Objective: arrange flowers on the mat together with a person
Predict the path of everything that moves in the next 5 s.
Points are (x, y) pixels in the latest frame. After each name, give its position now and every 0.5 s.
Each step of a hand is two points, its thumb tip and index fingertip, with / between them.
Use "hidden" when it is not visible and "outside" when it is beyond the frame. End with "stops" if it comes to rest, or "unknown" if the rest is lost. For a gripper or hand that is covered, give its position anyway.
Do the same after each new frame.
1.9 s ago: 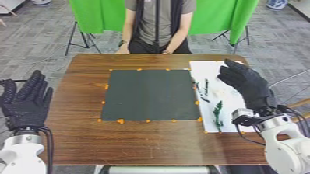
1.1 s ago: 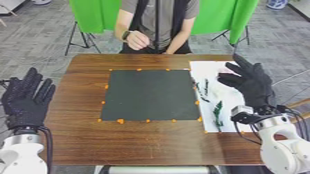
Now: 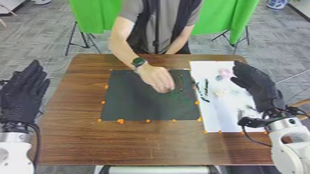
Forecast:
green leafy sprig: (176, 98) (122, 109) stops
olive branched sprig with buds: (252, 115) (252, 115) (252, 115) (252, 115) (252, 115) (252, 115) (252, 115) (254, 115) (249, 105) (213, 92) (177, 91)
left black-gloved robot hand: (16, 73)/(36, 61) (1, 81)/(21, 66) (1, 81)/(21, 65) (1, 80)/(21, 65) (1, 81)/(21, 67) (1, 80)/(22, 69) (8, 81)/(32, 72) (13, 82)/(36, 73) (17, 82)/(39, 73) (19, 81)/(41, 72) (23, 79)/(44, 70)
right black-gloved robot hand: (252, 72)/(235, 62) (254, 73)/(237, 63) (253, 76)/(237, 66) (245, 86)/(248, 71) (250, 97)/(267, 86) (258, 110)/(275, 102) (256, 120)/(269, 113) (260, 122)/(266, 118) (255, 114)/(259, 111) (221, 100)/(225, 97) (185, 98)/(190, 94)
human hand with watch on the left: (170, 87)/(172, 89) (124, 98)/(124, 102) (124, 67)/(126, 72) (120, 57)/(117, 61) (120, 53)/(115, 56) stops
human hand with bracelet on the right: outside outside outside (161, 55)/(160, 59) (154, 46)/(152, 51) outside outside (151, 51)/(148, 56) (156, 53)/(154, 57) (159, 54)/(158, 58) (159, 54)/(158, 58)

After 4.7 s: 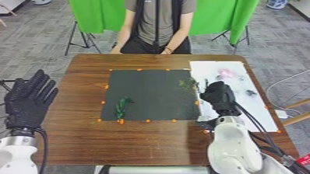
olive branched sprig with buds: (191, 88) (167, 94) (148, 100) (146, 105) stops
left black-gloved robot hand: (20, 80)/(41, 71) (26, 78)/(47, 70) (31, 77)/(52, 70) (33, 78)/(55, 71) (31, 81)/(52, 73) (29, 82)/(50, 74) (31, 82)/(52, 74) (29, 84)/(50, 76) (22, 81)/(44, 73) (13, 77)/(36, 67) (6, 73)/(30, 63)
right black-gloved robot hand: (201, 96)/(205, 92) (175, 99)/(180, 95) (154, 105)/(159, 98) (150, 111)/(155, 103) (153, 112)/(159, 104) (153, 114)/(159, 107) (149, 117)/(154, 111) (149, 116)/(155, 108) (185, 97)/(182, 89) (230, 74)/(214, 66) (266, 57)/(239, 48)
human hand with watch on the left: (121, 53)/(116, 57) (121, 53)/(116, 57) (121, 53)/(116, 57) (121, 53)/(116, 57) (121, 53)/(116, 57) (121, 53)/(116, 57) (121, 53)/(116, 57) (121, 53)/(116, 57) (121, 53)/(116, 56) (121, 52)/(116, 56) (131, 49)/(128, 54)

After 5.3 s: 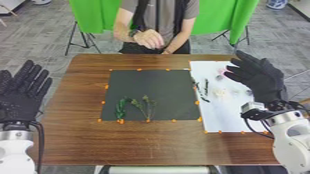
dark green forked sprig: (201, 90) (201, 90) (176, 90) (173, 104) (172, 106) (172, 106) (172, 106) (172, 106) (172, 106) (172, 106) hidden
white flower with yellow centre: (220, 93) (220, 93) (220, 93) (220, 93) (220, 93) (220, 93) (220, 93) (220, 93) (220, 95) (209, 80) (160, 86)
left black-gloved robot hand: (5, 71)/(29, 61) (8, 66)/(32, 57) (22, 71)/(45, 62) (24, 73)/(47, 65) (26, 75)/(48, 67) (26, 77)/(48, 70) (27, 80)/(48, 72) (29, 82)/(50, 73) (31, 82)/(52, 74) (32, 84)/(53, 76) (31, 83)/(54, 76)
right black-gloved robot hand: (264, 59)/(237, 51) (255, 63)/(230, 58) (253, 68)/(232, 60) (249, 70)/(229, 62) (235, 78)/(228, 64) (220, 93)/(221, 71) (216, 101)/(216, 79) (218, 102)/(214, 89) (220, 99)/(218, 93) (209, 83)/(205, 78) (160, 87)/(155, 82)
human hand with watch on the left: (160, 41)/(162, 46) (200, 85)/(201, 89) (175, 92)/(174, 98) (172, 100)/(171, 107) (148, 58)/(145, 63) (129, 46)/(124, 50) (124, 53)/(119, 56) stops

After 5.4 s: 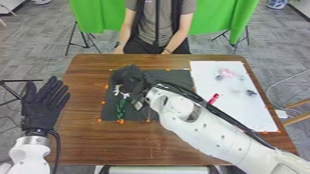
white flower with yellow centre: (121, 91) (112, 98) (108, 100) (109, 102) (108, 104) stops
left black-gloved robot hand: (30, 82)/(54, 77) (33, 80)/(56, 75) (40, 79)/(59, 74) (38, 78)/(58, 72) (34, 80)/(54, 74) (29, 82)/(50, 76) (25, 84)/(47, 77) (21, 87)/(44, 79) (23, 84)/(45, 76) (25, 81)/(46, 73) (25, 81)/(46, 73)
right black-gloved robot hand: (121, 90)/(114, 85) (114, 96)/(104, 91) (111, 98)/(100, 92) (110, 101)/(102, 93) (110, 93)/(104, 83) (136, 85)/(127, 74) (199, 76)/(183, 67) (262, 68)/(239, 60) (254, 75)/(235, 68) (246, 83)/(231, 75) (244, 84)/(229, 76)
human hand with watch on the left: (124, 53)/(119, 57) (124, 53)/(119, 57) (124, 53)/(119, 57) (124, 53)/(119, 57) (124, 53)/(119, 57) (124, 53)/(119, 57) (124, 53)/(119, 57) (124, 53)/(120, 57) (178, 72)/(178, 76) (231, 90)/(236, 96) (171, 79)/(172, 88)

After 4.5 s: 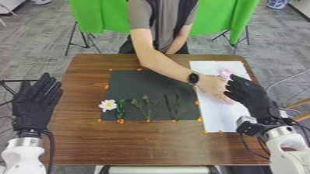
small pale blue flower: hidden hidden (133, 87) (126, 91) stops
dark blue flower: hidden hidden hidden hidden (251, 93) (251, 93) (252, 93) (250, 95) (229, 90) (172, 88) (144, 90)
left black-gloved robot hand: (25, 81)/(46, 73) (25, 81)/(46, 73) (25, 81)/(46, 73) (23, 82)/(44, 74) (23, 84)/(44, 75) (24, 87)/(46, 78) (24, 88)/(46, 79) (24, 88)/(45, 80) (23, 88)/(45, 80) (25, 88)/(47, 79) (27, 88)/(49, 80)
right black-gloved robot hand: (246, 83)/(231, 75) (244, 84)/(229, 76) (243, 85)/(229, 76) (238, 90)/(231, 77) (232, 98)/(237, 79) (236, 99)/(242, 83) (245, 99)/(247, 88) (249, 99)/(247, 94) (229, 93)/(226, 89) (174, 91)/(169, 86) (147, 93)/(141, 87)
human hand with watch on the left: (231, 90)/(236, 96) (171, 79)/(172, 88) (133, 70)/(130, 79) (126, 61)/(122, 66) (126, 53)/(121, 57) (124, 53)/(119, 57) stops

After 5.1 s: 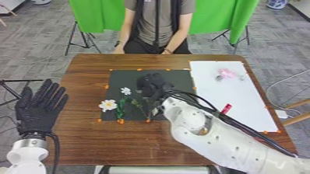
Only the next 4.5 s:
dark blue flower: (140, 91) (136, 94) (136, 97) (136, 100) (136, 103) (136, 105) stops
left black-gloved robot hand: (27, 87)/(49, 80) (28, 87)/(50, 79) (28, 86)/(50, 79) (28, 86)/(50, 78) (27, 87)/(49, 79) (27, 87)/(49, 80) (23, 86)/(45, 78) (19, 86)/(41, 77) (15, 85)/(38, 76) (15, 85)/(38, 76)
right black-gloved robot hand: (143, 94)/(138, 87) (138, 97)/(132, 90) (137, 100)/(133, 92) (138, 100)/(134, 91) (144, 90)/(142, 79) (150, 80)/(151, 68) (184, 79)/(179, 68) (219, 77)/(208, 68) (246, 76)/(230, 68) (244, 77)/(228, 68)
human hand with watch on the left: (124, 53)/(119, 57) (124, 53)/(119, 57) (124, 53)/(119, 57) (124, 53)/(119, 57) (124, 53)/(119, 57) (124, 53)/(119, 57) (142, 50)/(139, 54) (160, 46)/(159, 51) (179, 47)/(180, 52) (202, 65)/(202, 70)

